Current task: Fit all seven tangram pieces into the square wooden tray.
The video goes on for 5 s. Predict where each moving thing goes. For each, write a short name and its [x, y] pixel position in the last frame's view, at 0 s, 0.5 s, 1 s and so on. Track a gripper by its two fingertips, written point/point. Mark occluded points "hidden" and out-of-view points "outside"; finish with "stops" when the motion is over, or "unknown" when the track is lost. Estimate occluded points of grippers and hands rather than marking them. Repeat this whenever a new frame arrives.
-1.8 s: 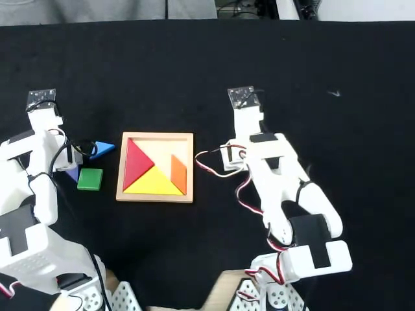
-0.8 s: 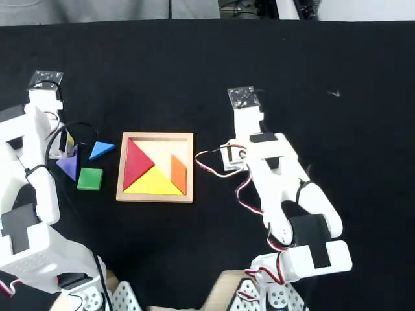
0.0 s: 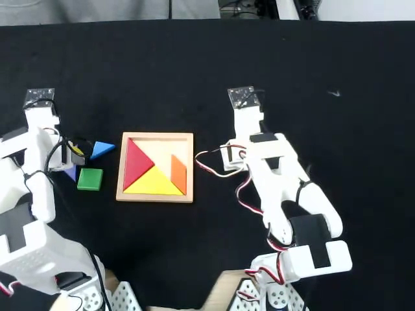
purple triangle: [70, 163] [71, 163] [71, 163] [72, 157] [73, 149] [104, 146] [154, 147] [174, 147] stops
left gripper: [84, 163]/[65, 165] [85, 164]/[66, 165] [85, 164]/[67, 165] [86, 157]/[69, 158] [88, 148]/[71, 150] [112, 149]/[100, 146] [152, 156]/[147, 144] [169, 159]/[166, 144] [168, 161]/[165, 144] [161, 157]/[160, 141] [161, 153]/[160, 139]
right gripper: [239, 168]/[249, 167] [239, 168]/[249, 167] [239, 168]/[249, 167] [239, 168]/[249, 167] [239, 168]/[250, 167] [253, 163]/[263, 163] [275, 156]/[285, 157] [284, 152]/[294, 154] stops

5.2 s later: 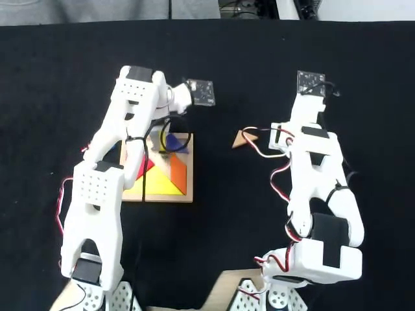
purple triangle: [171, 146] [172, 140] [171, 143] [176, 147] [180, 150] [182, 151] [182, 151] [182, 151] [181, 150] [179, 149] [176, 147]
left gripper: [162, 152]/[160, 139] [164, 144]/[159, 133] [159, 130]/[151, 124] [170, 134]/[163, 130] [185, 137]/[178, 133] [197, 142]/[189, 138] [194, 149]/[187, 144] [189, 152]/[182, 147] [191, 136]/[182, 134] [187, 101]/[176, 104] [184, 66]/[170, 74]

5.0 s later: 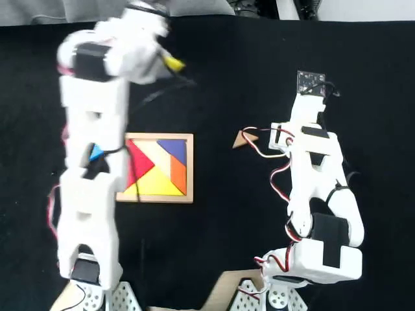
green square: hidden [90, 179] [90, 179] [90, 179] [90, 179] [90, 179] [89, 182] [95, 178] [117, 167] [144, 156] [150, 154]
left gripper: [184, 66]/[170, 74] [99, 78]/[88, 89] [75, 130]/[67, 141] [94, 158]/[79, 159] [103, 174]/[84, 171] [106, 181]/[84, 178] [106, 184]/[83, 179] [112, 179]/[88, 174] [133, 169]/[110, 164] [158, 158]/[137, 152] [163, 157]/[143, 149]

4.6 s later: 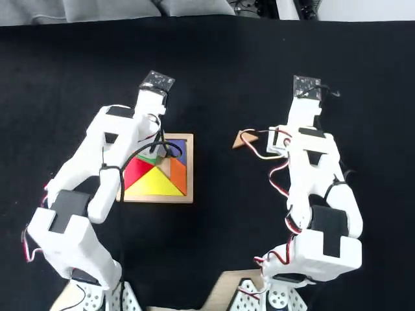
green square: [149, 154] [150, 154] [152, 154] [151, 153] [149, 149] [148, 147] [155, 151] stops
left gripper: [163, 155]/[143, 150] [163, 158]/[143, 149] [163, 160]/[144, 149] [158, 158]/[139, 146] [145, 148]/[127, 140] [136, 143]/[119, 137] [144, 154]/[130, 147] [134, 167]/[122, 163] [111, 182]/[101, 181] [89, 197]/[81, 200] [85, 201]/[77, 205]
right gripper: [282, 154]/[292, 155] [282, 154]/[292, 155] [282, 154]/[292, 155] [282, 154]/[292, 155] [282, 154]/[292, 155] [282, 154]/[292, 155] [282, 154]/[292, 155] [264, 156]/[274, 155] [234, 158]/[244, 155] [203, 160]/[213, 155] [169, 169]/[177, 163]

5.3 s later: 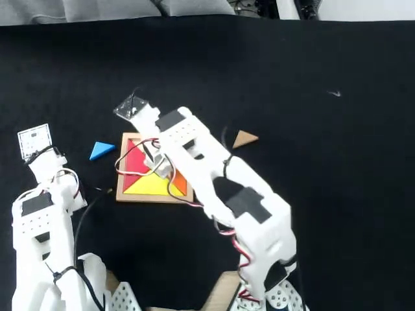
small brown triangle: [244, 139] [244, 139] hidden hidden hidden hidden hidden [260, 133] stops
right gripper: [163, 172]/[171, 165] [163, 172]/[171, 166] [202, 139]/[212, 135] [223, 135]/[234, 131] [240, 138]/[252, 135] [255, 140]/[266, 137] [257, 135]/[269, 133] [260, 131]/[271, 129] [267, 127]/[277, 127] [274, 127]/[284, 128] [267, 125]/[278, 126]

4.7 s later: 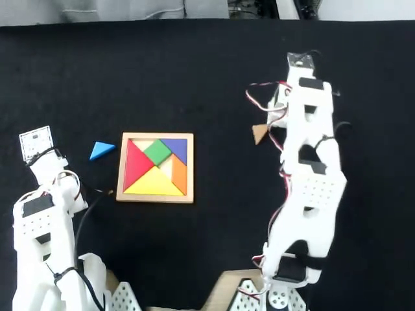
right gripper: [272, 127]/[283, 128] [263, 124]/[274, 124] [253, 122]/[265, 120] [249, 125]/[261, 120] [268, 132]/[280, 126] [258, 145]/[272, 135] [255, 148]/[268, 137] [255, 144]/[267, 135] [256, 141]/[268, 132] [215, 142]/[228, 136] [174, 143]/[188, 141]

